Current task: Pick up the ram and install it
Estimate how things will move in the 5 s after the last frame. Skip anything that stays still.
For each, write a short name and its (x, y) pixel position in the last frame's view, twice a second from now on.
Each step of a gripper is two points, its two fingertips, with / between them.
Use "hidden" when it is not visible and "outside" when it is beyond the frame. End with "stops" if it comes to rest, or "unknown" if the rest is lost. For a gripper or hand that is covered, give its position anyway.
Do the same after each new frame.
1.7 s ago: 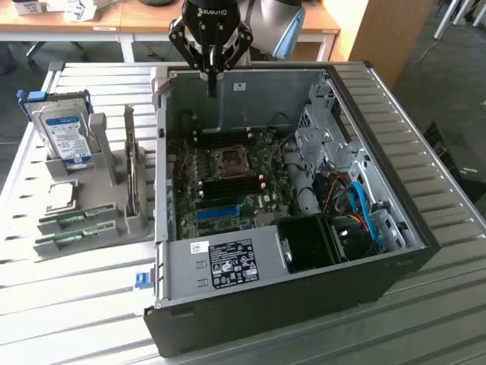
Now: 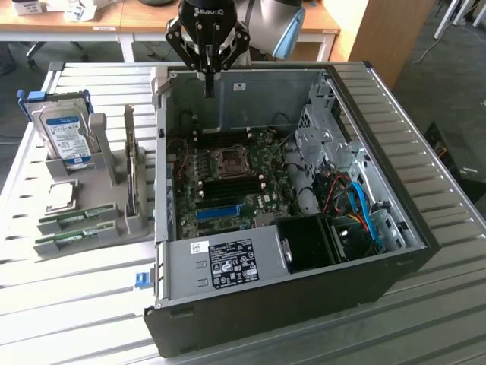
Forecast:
black two-finger gripper: (207, 97)/(211, 97) (199, 98)/(204, 98) (192, 98)/(196, 98) (184, 98)/(189, 98) (174, 99)/(179, 99) (163, 100)/(168, 100) (151, 101)/(156, 101) (141, 102)/(146, 102) (130, 102)/(136, 102) (120, 103)/(125, 103) (109, 104)/(114, 104)

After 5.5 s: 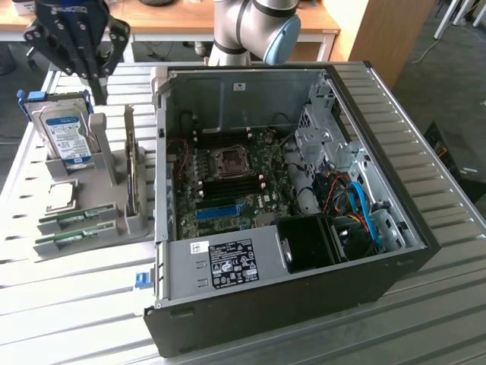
black two-finger gripper: (98, 105)/(104, 105) (88, 106)/(93, 105) (77, 107)/(82, 106) (66, 107)/(71, 107) (55, 108)/(60, 108) (46, 109)/(51, 108) (39, 109)/(45, 109) (35, 110)/(40, 109) stops

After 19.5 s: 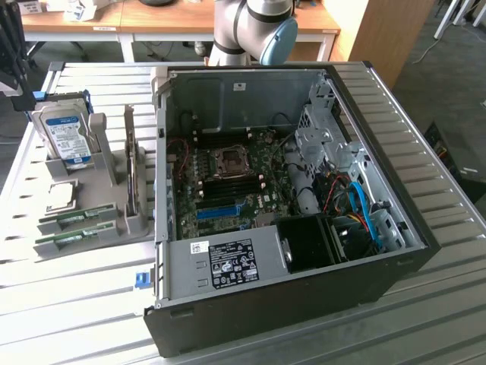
black two-finger gripper: (24, 111)/(26, 107) (24, 111)/(26, 107) (25, 111)/(26, 108) (25, 112)/(27, 108) (28, 118)/(29, 114) (31, 123)/(32, 120) (34, 129)/(35, 125) (37, 135)/(37, 131) (40, 141)/(40, 137) (42, 146)/(43, 142) (45, 151)/(46, 147)

